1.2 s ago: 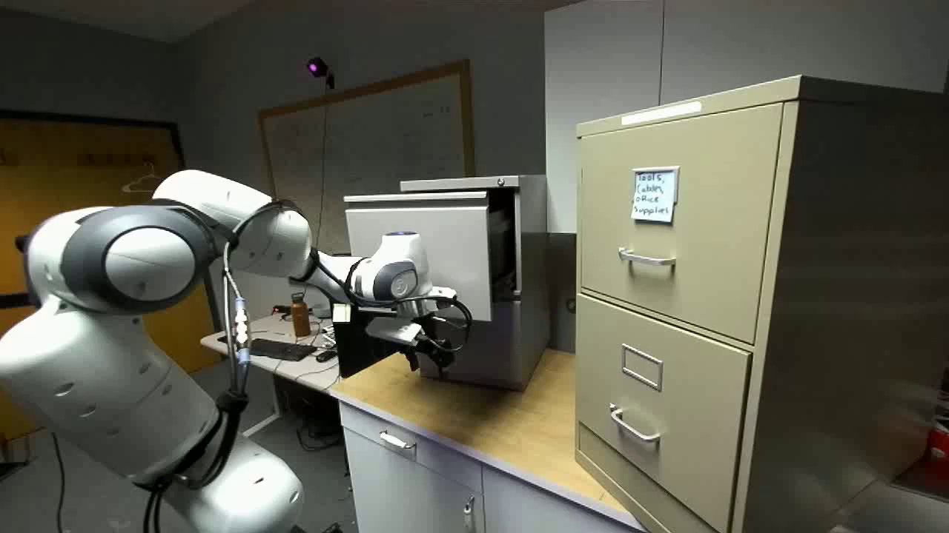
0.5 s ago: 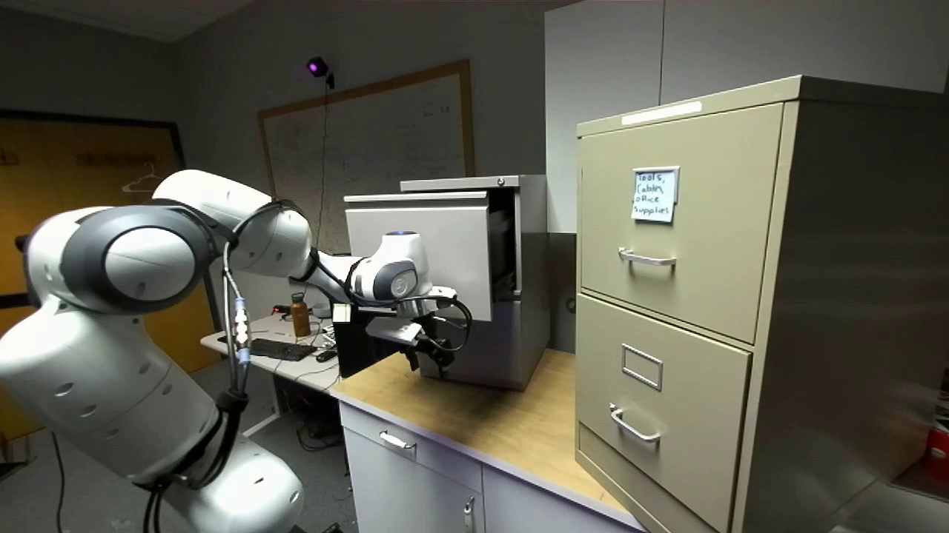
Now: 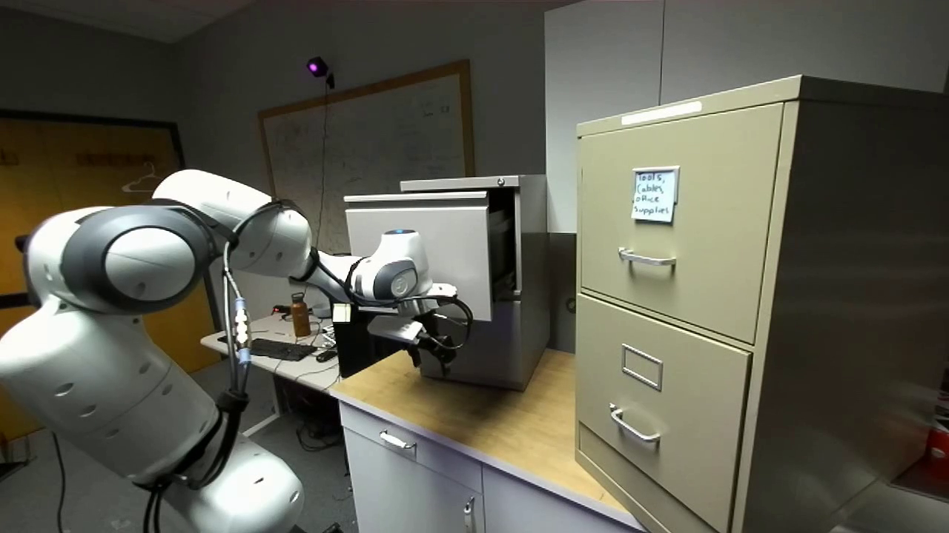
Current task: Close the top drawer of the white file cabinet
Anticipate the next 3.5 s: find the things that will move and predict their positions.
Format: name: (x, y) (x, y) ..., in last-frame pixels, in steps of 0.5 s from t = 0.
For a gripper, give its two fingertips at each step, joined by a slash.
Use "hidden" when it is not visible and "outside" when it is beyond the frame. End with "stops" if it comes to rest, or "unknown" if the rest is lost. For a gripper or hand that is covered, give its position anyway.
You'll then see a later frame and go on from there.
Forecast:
white file cabinet drawer: (430, 253) (430, 253) (430, 253) (430, 253) (433, 252) (439, 249) (448, 245) (456, 241)
gripper: (449, 374)/(421, 367) (451, 347)/(424, 342) (443, 319)/(431, 317) (434, 299)/(433, 298) (432, 279)/(430, 279) (437, 271)/(435, 271) (437, 261)/(436, 261) (436, 255)/(435, 255)

